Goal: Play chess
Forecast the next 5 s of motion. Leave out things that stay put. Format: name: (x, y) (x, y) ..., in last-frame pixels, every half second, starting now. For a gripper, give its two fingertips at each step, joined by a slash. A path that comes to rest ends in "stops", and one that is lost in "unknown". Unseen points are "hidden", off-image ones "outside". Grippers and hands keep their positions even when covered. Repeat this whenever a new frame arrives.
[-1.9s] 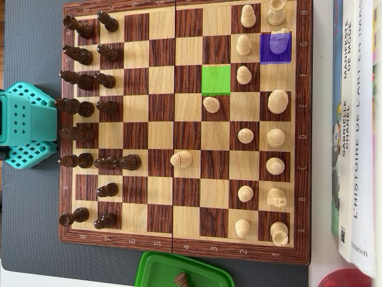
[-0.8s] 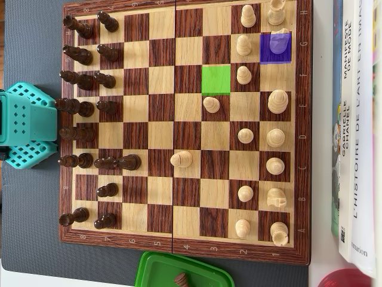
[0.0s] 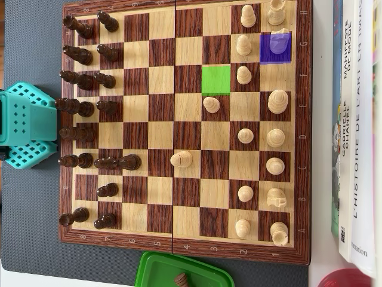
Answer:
gripper: outside outside (137, 11)/(139, 26) (175, 32)/(177, 47) (226, 25)/(226, 39) (250, 17)/(250, 30) (270, 8)/(270, 21) (274, 7)/(274, 30) (284, 8)/(284, 30) (291, 19)/(290, 40) (289, 26)/(288, 46)

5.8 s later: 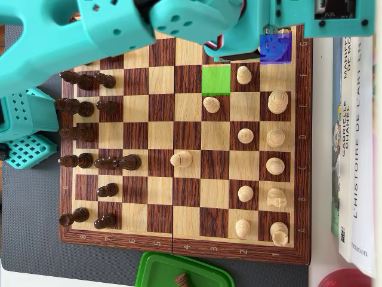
white knight chess piece: (281, 40) (277, 38) (261, 35) (244, 35) hidden hidden (208, 77) (210, 78) (213, 79) (215, 80) (216, 78)
gripper: (288, 26)/(288, 28) (290, 21)/(290, 24) (275, 17)/(275, 19) (240, 26)/(240, 28) (206, 51)/(206, 53) (208, 58)/(208, 60) (213, 64)/(213, 65) (216, 72)/(216, 74) (216, 72)/(216, 74) (219, 70)/(219, 75) (217, 65)/(217, 69)

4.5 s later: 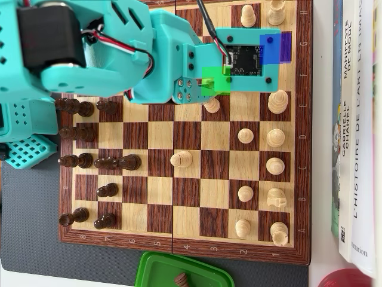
gripper: (219, 70)/(219, 75) (217, 65)/(217, 69) (218, 65)/(217, 71) (225, 60)/(224, 73) (227, 48)/(226, 63) (190, 91)/(188, 107) (162, 130)/(160, 148) (147, 121)/(146, 143) (43, 90)/(42, 118) outside outside

